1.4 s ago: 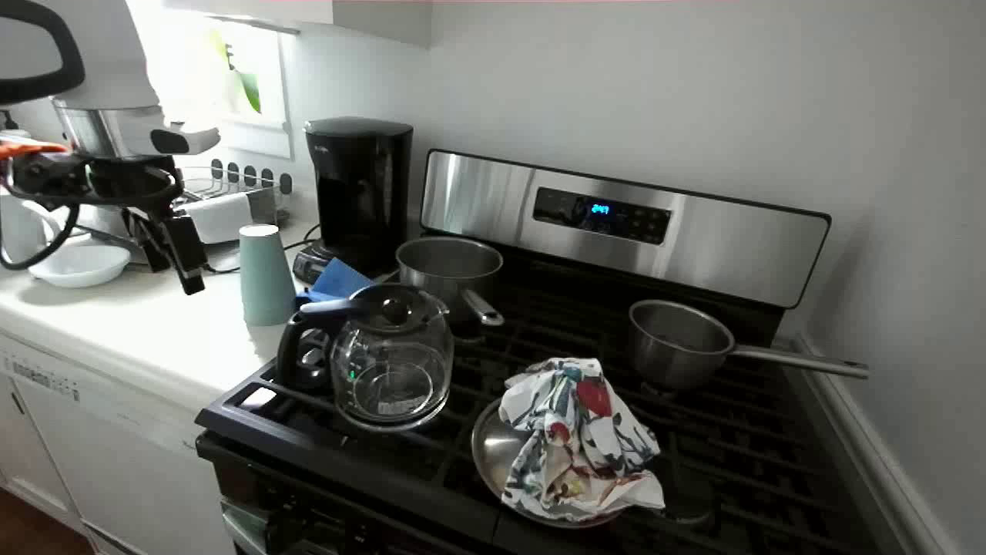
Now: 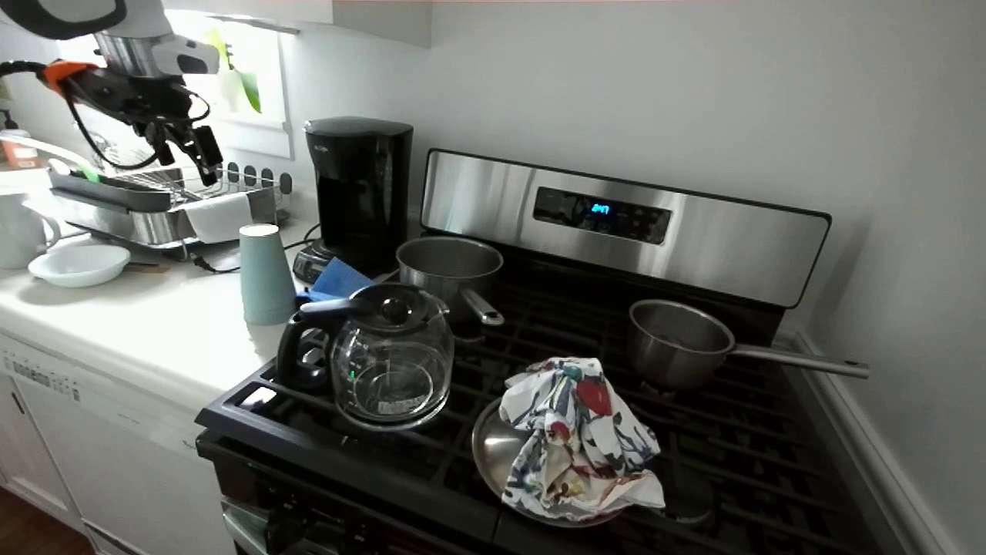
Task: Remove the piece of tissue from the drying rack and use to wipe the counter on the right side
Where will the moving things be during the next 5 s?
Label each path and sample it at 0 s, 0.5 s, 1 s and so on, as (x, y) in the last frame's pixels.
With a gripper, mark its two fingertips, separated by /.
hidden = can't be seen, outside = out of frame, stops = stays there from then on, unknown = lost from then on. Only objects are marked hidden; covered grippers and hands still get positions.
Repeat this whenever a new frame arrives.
gripper: (210, 185)/(171, 167) (213, 200)/(179, 178) (209, 216)/(179, 192) (212, 226)/(187, 204) (209, 212)/(199, 204) (205, 206)/(204, 206) (208, 201)/(208, 201) (206, 191)/(205, 191) (199, 197)/(199, 197) (202, 203)/(202, 203) (191, 212)/(190, 212)

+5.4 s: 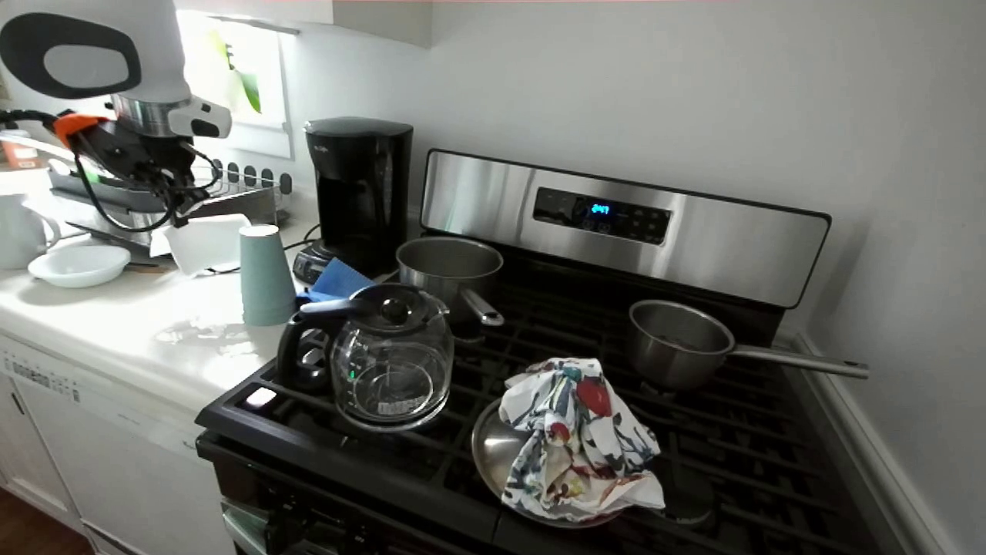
white tissue: (203, 242) (200, 257) (194, 284) (188, 288) stops
gripper: (181, 227)/(180, 227) (180, 243)/(180, 243) (190, 260)/(180, 256) (205, 257)/(171, 245) (211, 278)/(174, 260) (218, 273)/(203, 263) (212, 284)/(212, 284) (217, 291)/(217, 291) (235, 293)/(235, 293) (241, 289)/(241, 289) (212, 291)/(211, 291)

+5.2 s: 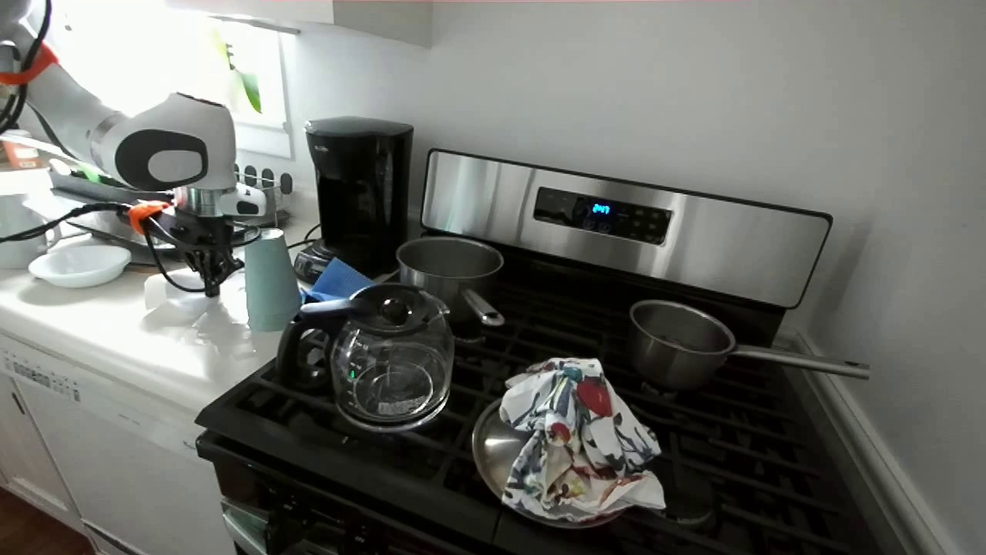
white tissue: (188, 291) (197, 294) (206, 301) (206, 301) (206, 303) (206, 304) (206, 304) (205, 303) (199, 301) (194, 299) (176, 292)
gripper: (213, 296)/(213, 296) (227, 300)/(227, 300) (248, 303)/(247, 303) (243, 276)/(236, 275) (237, 245)/(208, 239) (221, 227)/(178, 218) (215, 224)/(171, 215) (220, 257)/(175, 246) (224, 290)/(185, 281) (206, 298)/(191, 294) (173, 291)/(173, 291)

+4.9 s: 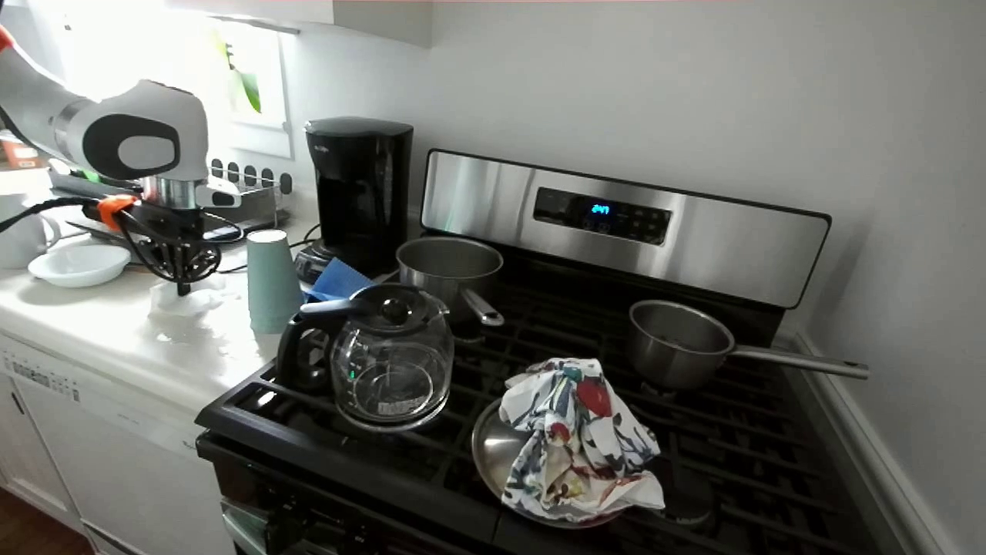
white tissue: (186, 296) (149, 282) (148, 274) (162, 290) (179, 297) (203, 303) (216, 308) (203, 315) (186, 316) (170, 311) (176, 298)
gripper: (183, 295)/(182, 295) (146, 271)/(145, 271) (138, 262)/(138, 262) (170, 297)/(169, 297) (194, 299)/(194, 299) (221, 303)/(220, 303) (236, 309)/(235, 309) (215, 322)/(215, 322) (195, 326)/(194, 326) (168, 319)/(167, 319) (183, 299)/(182, 299)

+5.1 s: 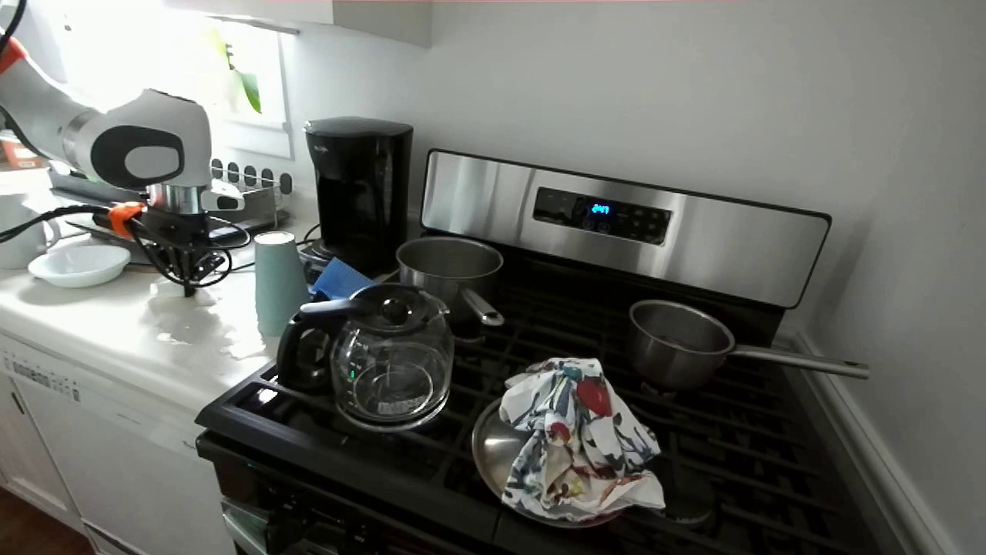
white tissue: (179, 294) (199, 286) (215, 286) (207, 292) (166, 298) (143, 293) (157, 282) (186, 268) (222, 268) (236, 268) (213, 282)
gripper: (189, 296)/(189, 296) (211, 284)/(211, 284) (240, 287)/(239, 287) (212, 299)/(212, 299) (162, 307)/(161, 307) (142, 299)/(141, 299) (165, 286)/(164, 286) (191, 269)/(190, 269) (222, 268)/(221, 268) (240, 274)/(240, 274) (214, 288)/(213, 288)

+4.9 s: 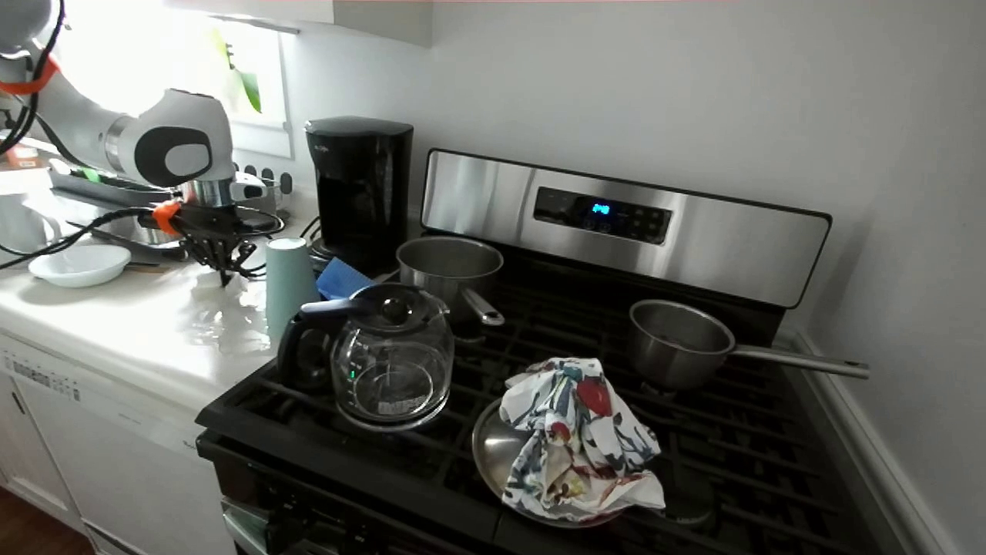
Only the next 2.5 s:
white tissue: (222, 279) (190, 291) (196, 315) (201, 315) (206, 316) (210, 316)
gripper: (224, 286)/(224, 285) (190, 299)/(189, 299) (202, 322)/(201, 322) (205, 312)/(204, 312) (204, 273)/(200, 273) (218, 254)/(184, 252)

